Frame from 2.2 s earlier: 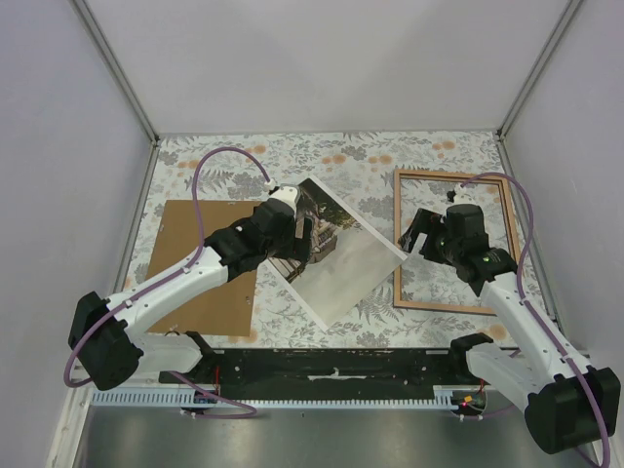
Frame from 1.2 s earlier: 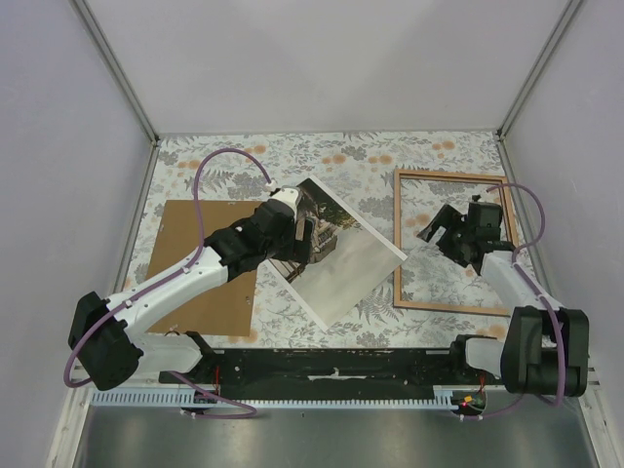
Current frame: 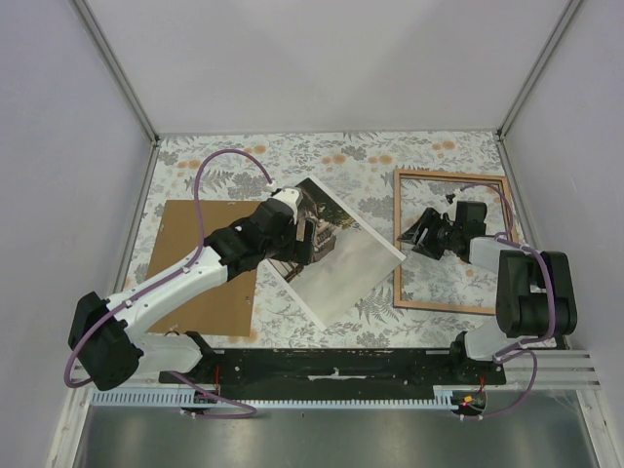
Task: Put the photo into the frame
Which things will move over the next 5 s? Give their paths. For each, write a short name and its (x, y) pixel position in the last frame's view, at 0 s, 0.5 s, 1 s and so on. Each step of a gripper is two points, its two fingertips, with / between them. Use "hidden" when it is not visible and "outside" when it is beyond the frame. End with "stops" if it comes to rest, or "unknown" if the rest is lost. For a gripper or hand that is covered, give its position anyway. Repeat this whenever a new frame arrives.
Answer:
photo print with white border: (320, 249) (311, 246) (296, 245) (278, 247) stops
clear glazing sheet: (453, 242) (448, 239) (422, 232) (369, 214) (359, 200) (363, 193) (367, 187) (360, 182) (356, 176) stops
robot's left gripper: (280, 243)/(312, 250) (280, 244)/(312, 250) (272, 243)/(305, 249) (242, 240)/(276, 238) (250, 243)/(282, 240) (272, 232)/(301, 226) (307, 227)/(325, 215) (316, 216)/(322, 200) (317, 209)/(318, 193) (316, 208)/(316, 192) (312, 198)/(309, 186)
robot's right gripper: (399, 238)/(412, 247) (403, 242)/(405, 243) (383, 231)/(383, 231) (373, 217)/(373, 217) (393, 197)/(393, 197) (415, 171)/(415, 171) (410, 161)/(410, 161) (399, 154)/(399, 154) (398, 148)/(398, 148) (401, 143)/(401, 143) (407, 145)/(407, 145)

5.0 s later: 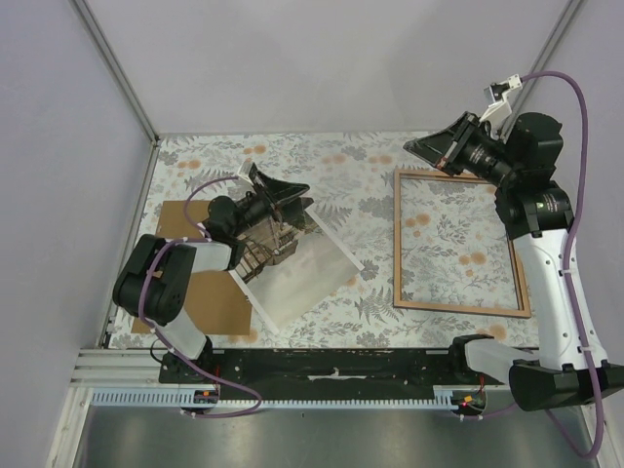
wooden picture frame: (455, 242) (455, 242) (455, 242) (455, 242) (455, 242) (455, 242) (455, 242) (455, 244) (428, 239) (394, 239) (381, 247)
clear glazing sheet: (356, 174) (356, 179) (356, 184) (357, 186) (354, 184) (309, 169) (239, 153) (234, 152) (236, 147) (238, 136) (238, 129)
robot's left gripper: (313, 199)/(309, 186) (305, 193)/(302, 185) (305, 190)/(302, 185) (300, 197)/(300, 191) (300, 195)/(300, 195) (273, 159)/(273, 159) (236, 159)/(236, 159) (232, 164)/(232, 164) (227, 161)/(227, 161) (218, 145)/(218, 145) (214, 143)/(214, 143)
robot's right gripper: (407, 144)/(407, 144) (414, 155)/(414, 155) (410, 176)/(410, 176) (414, 176)/(414, 176) (412, 179)/(418, 182) (409, 199)/(429, 208) (390, 236)/(407, 240) (394, 243)/(397, 244) (377, 243)/(377, 243) (336, 243)/(336, 243) (320, 252)/(320, 252)

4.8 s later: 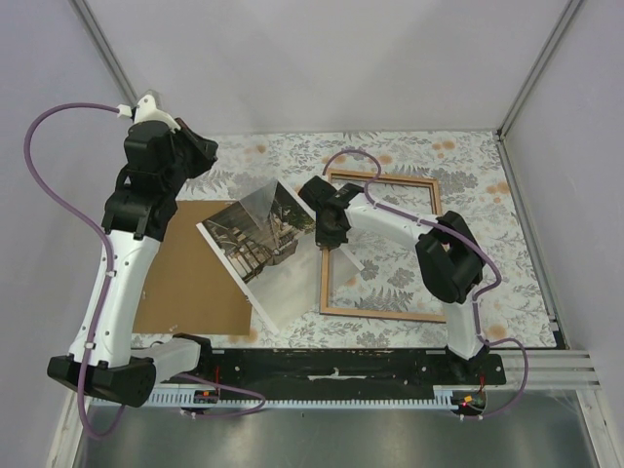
wooden picture frame: (383, 246) (378, 249) (373, 252) (372, 252) (371, 253) (371, 253) (371, 253) (371, 253) (369, 253) (365, 253) (361, 253)
clear glazing sheet: (238, 130) (238, 128) (238, 127) (238, 126) (244, 129) (306, 177) (338, 208) (356, 232) (360, 240) stops
robot's left gripper: (214, 143)/(214, 143) (213, 140)/(213, 140) (214, 140)/(214, 140) (213, 140)/(213, 140) (218, 136)/(218, 136) (306, 165)/(306, 165) (334, 207)/(334, 207) (336, 214)/(336, 214) (336, 220)/(336, 220) (327, 220)/(327, 220) (327, 223)/(327, 223)
robot's right gripper: (326, 248)/(326, 248) (317, 257)/(317, 257) (316, 258)/(316, 258) (305, 254)/(314, 254) (337, 241)/(351, 243) (428, 201)/(442, 210) (428, 203)/(443, 216) (444, 225)/(451, 232) (445, 251)/(446, 252) (432, 256)/(432, 257) (426, 256)/(428, 259)

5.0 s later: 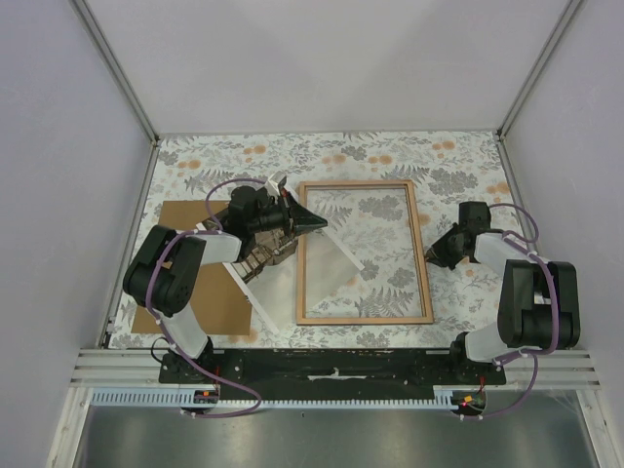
robot's left gripper: (327, 222)/(327, 222) (327, 224)/(327, 224) (331, 224)/(331, 224) (333, 220)/(333, 220) (335, 219)/(335, 219) (335, 222)/(335, 222) (335, 223)/(335, 223) (335, 227)/(335, 227) (334, 230)/(334, 230) (335, 231)/(335, 231) (334, 236)/(334, 236)
robot's right gripper: (426, 257)/(428, 259) (434, 246)/(439, 251) (434, 241)/(438, 245) (432, 239)/(436, 244) (431, 239)/(435, 243) stops

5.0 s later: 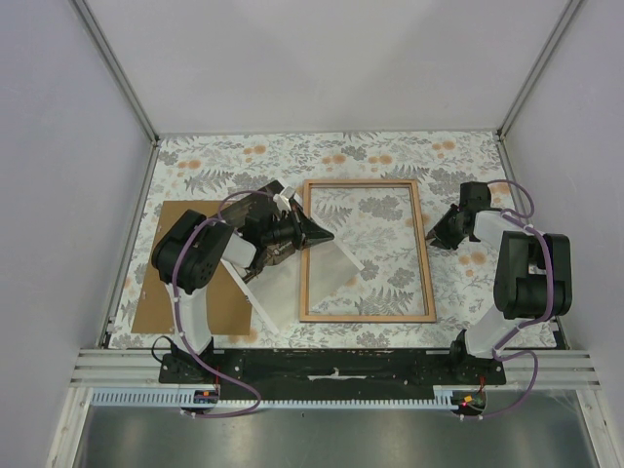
robot's left gripper: (334, 236)/(334, 236) (334, 238)/(334, 238) (333, 240)/(333, 240) (333, 242)/(333, 242) (333, 242)/(333, 242) (332, 243)/(333, 243) (332, 243)/(333, 243) (331, 246)/(333, 245) stops

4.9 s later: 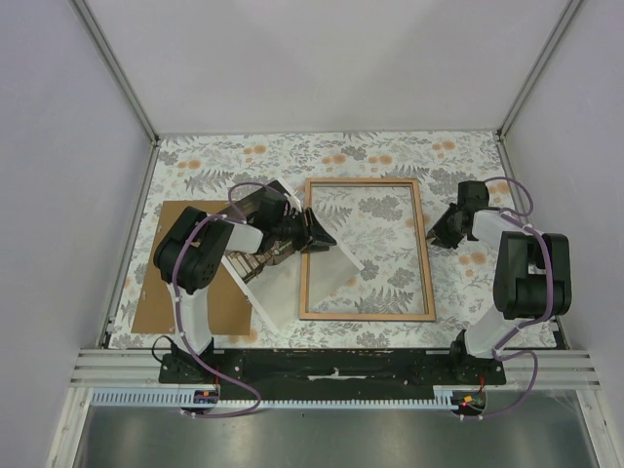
robot's left gripper: (329, 248)/(336, 243) (328, 248)/(336, 243) (325, 247)/(335, 242) (321, 247)/(330, 242) (319, 247)/(328, 242) (316, 247)/(326, 242) (312, 246)/(322, 240) (308, 245)/(318, 239) (306, 245)/(316, 239) (303, 245)/(314, 240) (299, 246)/(311, 241)

